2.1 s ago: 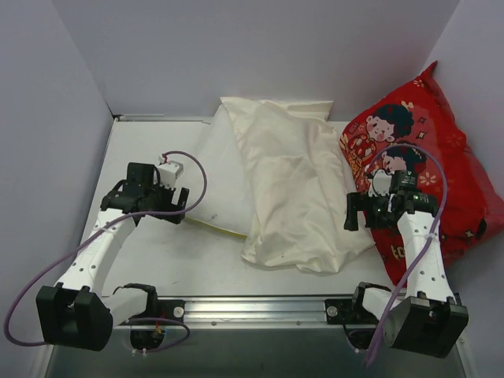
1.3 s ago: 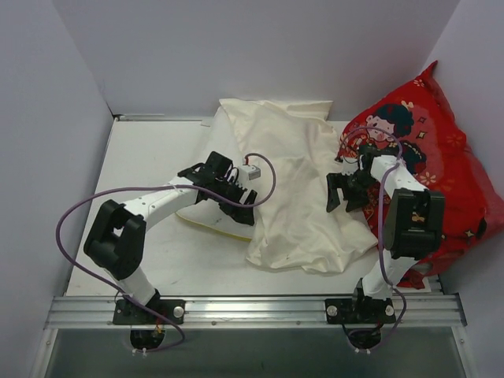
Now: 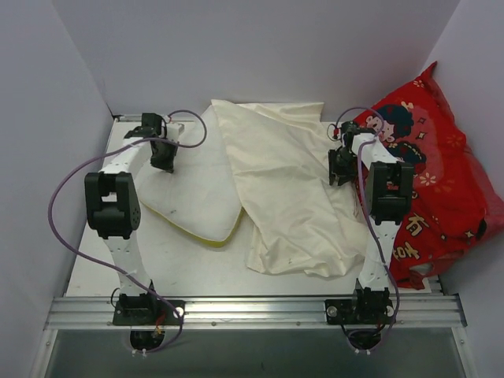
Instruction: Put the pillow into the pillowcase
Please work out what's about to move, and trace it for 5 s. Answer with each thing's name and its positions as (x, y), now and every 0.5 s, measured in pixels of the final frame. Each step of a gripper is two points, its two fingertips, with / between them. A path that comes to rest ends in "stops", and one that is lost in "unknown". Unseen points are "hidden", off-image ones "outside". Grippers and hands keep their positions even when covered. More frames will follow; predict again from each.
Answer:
white pillow with yellow edge: (206, 176) (162, 182) (161, 182) (161, 182) (160, 183) (153, 188) (156, 191) stops
cream pillowcase: (291, 187) (294, 196) (293, 197) (292, 196) (289, 194) (297, 187) (298, 187) (287, 176) (283, 173) stops
robot's left gripper: (172, 171)/(172, 171) (112, 177)/(130, 182) (152, 163)/(174, 171) (154, 178)/(175, 180) (155, 177)/(177, 180) (155, 188)/(172, 197) (145, 190)/(160, 200) (148, 182)/(165, 189) stops
robot's right gripper: (332, 184)/(338, 185) (326, 193)/(335, 193) (279, 172)/(295, 161) (261, 200)/(268, 190) (262, 175)/(267, 172) (288, 154)/(305, 153) (290, 222)/(298, 213) (258, 190)/(267, 185) (279, 161)/(297, 153) (260, 228)/(271, 211) (264, 222)/(264, 222)

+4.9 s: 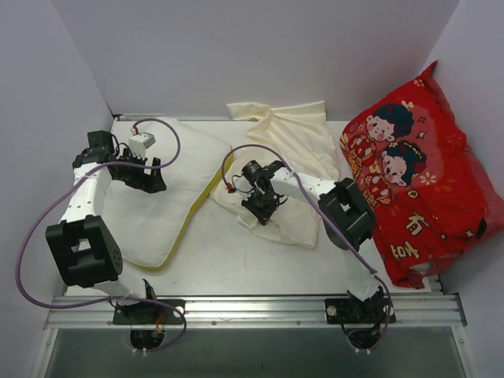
white pillow with yellow edge: (156, 191) (156, 191) (154, 191) (152, 193) (166, 195) (192, 234) (200, 236) (203, 229) (205, 230) (203, 222) (203, 224)
cream pillowcase: (282, 174) (281, 169) (282, 169) (282, 169) (286, 167) (287, 164) (287, 163) (287, 164) (286, 161) (283, 157) (278, 154)
robot's left gripper: (147, 180)/(166, 188) (144, 171)/(165, 177) (156, 169)/(177, 175) (168, 175)/(168, 175) (168, 188)/(168, 188) (197, 230)/(197, 230) (198, 239)/(198, 239) (215, 225)/(215, 225) (201, 202)/(201, 202) (213, 206)/(224, 211) (246, 218)/(252, 244)
robot's right gripper: (264, 223)/(264, 223) (274, 172)/(274, 172) (276, 177)/(276, 177) (276, 178)/(276, 178) (277, 174)/(277, 174) (271, 165)/(271, 165) (271, 177)/(271, 177) (270, 182)/(270, 182) (272, 192)/(272, 192) (266, 190)/(272, 185) (296, 208)/(306, 205)

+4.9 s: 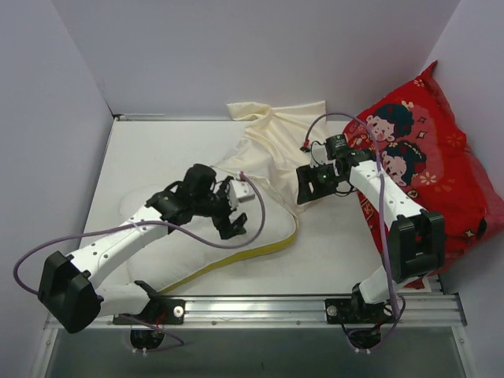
white pillow with yellow edge: (203, 224) (203, 225) (200, 201) (202, 197) (205, 205) (199, 208) (192, 210) (191, 210) (194, 208) (196, 208) (202, 211)
cream pillowcase: (278, 154) (276, 154) (283, 156) (289, 157) (291, 159) (285, 164) (283, 168) (287, 168) (285, 165) stops
robot's left gripper: (237, 206)/(246, 231) (247, 222)/(252, 247) (247, 212)/(247, 212) (252, 195)/(252, 195) (229, 185)/(247, 193) (171, 176)/(193, 178) (174, 164)/(192, 173) (176, 170)/(192, 180) (175, 170)/(189, 179) (176, 170)/(189, 178) (201, 178)/(201, 178)
robot's right gripper: (299, 203)/(310, 199) (294, 216)/(296, 215) (297, 213)/(297, 213) (276, 205)/(276, 205) (281, 219)/(281, 219) (253, 232)/(261, 227) (249, 162)/(259, 155) (241, 184)/(246, 179) (243, 178)/(250, 174) (246, 168)/(247, 168) (221, 168)/(221, 168)

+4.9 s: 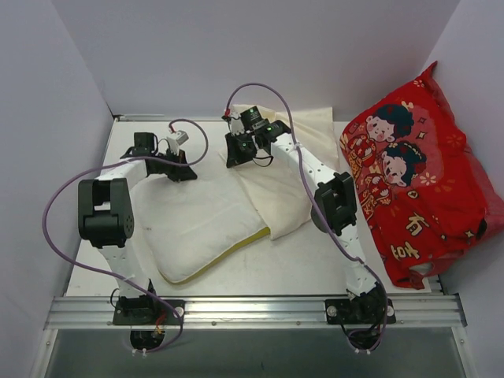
white pillow with yellow edge: (202, 210) (202, 213) (205, 213) (211, 207) (221, 191) (226, 177) (229, 172) (241, 186) (241, 192) (239, 194) (256, 203)
cream pillowcase: (283, 168) (278, 169) (271, 167) (267, 166) (273, 155) (280, 143) (283, 145) (291, 158) (289, 168) (290, 169) (302, 182)
robot's left gripper: (197, 176)/(197, 176) (189, 171)/(189, 171) (178, 164)/(196, 178) (207, 244)/(212, 268) (227, 210)/(227, 210) (237, 195)/(237, 195) (235, 186)/(235, 186) (246, 202)/(252, 205) (185, 158)/(202, 167) (175, 178)/(190, 185) (205, 194)/(205, 194)
robot's right gripper: (227, 168)/(227, 168) (207, 174)/(208, 174) (263, 181)/(275, 180) (290, 230)/(305, 234) (290, 216)/(301, 217) (280, 198)/(295, 195) (273, 188)/(274, 188) (272, 223)/(273, 222) (264, 183)/(274, 175) (256, 198)/(267, 193) (256, 174)/(269, 169)

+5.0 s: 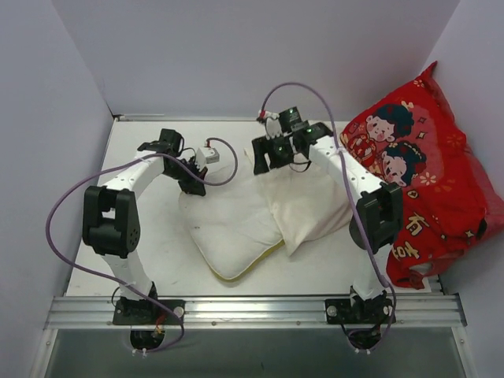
white pillow with yellow edge: (257, 204) (256, 209) (256, 210) (256, 210) (257, 209) (254, 214) (256, 218) (258, 220) (235, 210) (221, 202) (220, 201)
cream pillowcase: (303, 183) (304, 184) (304, 184) (304, 184) (293, 180) (286, 181) (285, 180) (283, 179) (250, 168) (227, 165) (225, 165)
robot's left gripper: (205, 194)/(205, 194) (214, 197)/(214, 197) (214, 198)/(214, 198) (214, 198)/(214, 198) (217, 189)/(217, 189) (202, 201)/(205, 205) (185, 188)/(197, 201) (245, 246)/(236, 276) (243, 264)/(238, 280) (240, 248)/(238, 276) (241, 247)/(239, 274)
robot's right gripper: (256, 174)/(269, 169) (254, 158)/(269, 150) (252, 156)/(266, 147) (255, 156)/(258, 153) (219, 163)/(219, 163) (201, 176)/(205, 176) (276, 214)/(290, 204) (305, 254)/(319, 236) (285, 235)/(295, 222) (288, 219)/(300, 207) (276, 221)/(280, 218)

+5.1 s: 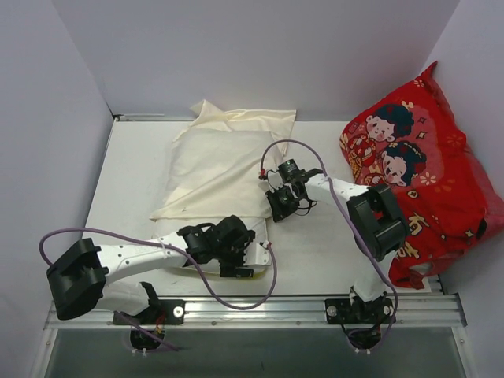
white pillow with yellow edge: (220, 201) (233, 175) (249, 172) (253, 173) (253, 173) (253, 173) (258, 169) (255, 169) stops
cream pillowcase: (225, 165) (236, 158) (257, 158) (258, 159) (257, 159) (257, 159) (261, 158) stops
robot's left gripper: (242, 246)/(240, 271) (249, 218)/(249, 218) (224, 183)/(235, 200) (172, 198)/(184, 212) (188, 188)/(198, 204) (212, 186)/(218, 206) (215, 176)/(220, 195) (240, 183)/(243, 204) (246, 180)/(249, 199) (204, 165)/(209, 181) (194, 179)/(194, 180)
robot's right gripper: (276, 220)/(277, 220) (280, 224)/(280, 224) (300, 222)/(300, 222) (312, 224)/(312, 224) (304, 226)/(304, 226) (305, 226)/(305, 226) stops

